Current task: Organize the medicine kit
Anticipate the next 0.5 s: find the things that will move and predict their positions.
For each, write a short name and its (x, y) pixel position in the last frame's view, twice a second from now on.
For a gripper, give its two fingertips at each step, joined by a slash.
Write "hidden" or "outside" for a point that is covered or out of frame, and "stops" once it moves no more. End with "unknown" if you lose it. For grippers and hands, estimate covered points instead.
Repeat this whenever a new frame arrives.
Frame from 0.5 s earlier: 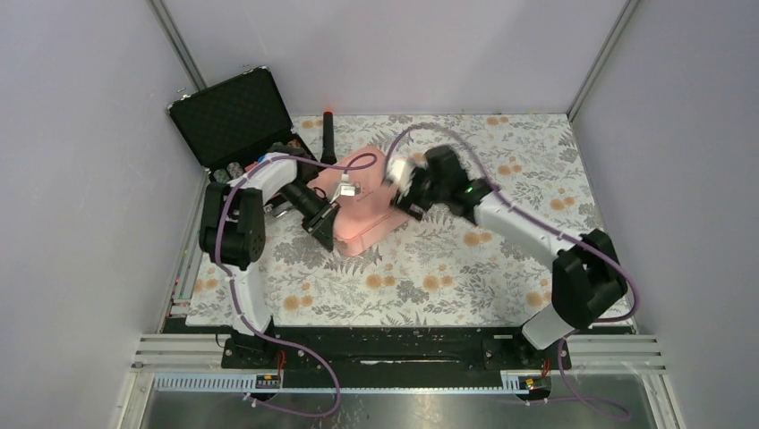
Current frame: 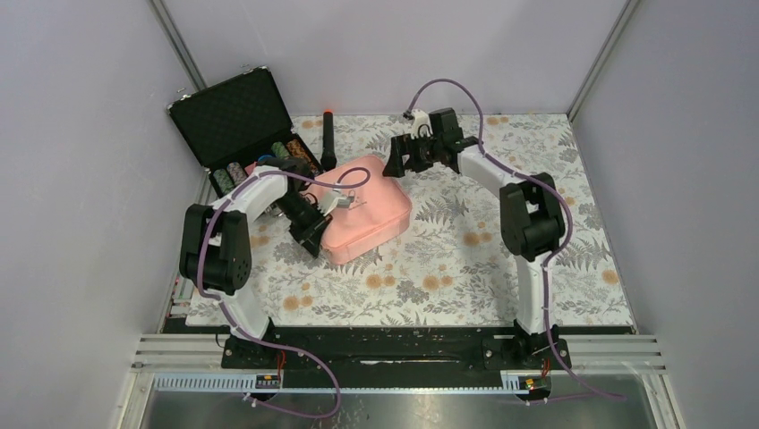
robot's left gripper: (317, 256)/(317, 256) (305, 238)/(320, 256)
robot's right gripper: (383, 174)/(403, 167) (398, 173)/(420, 171)

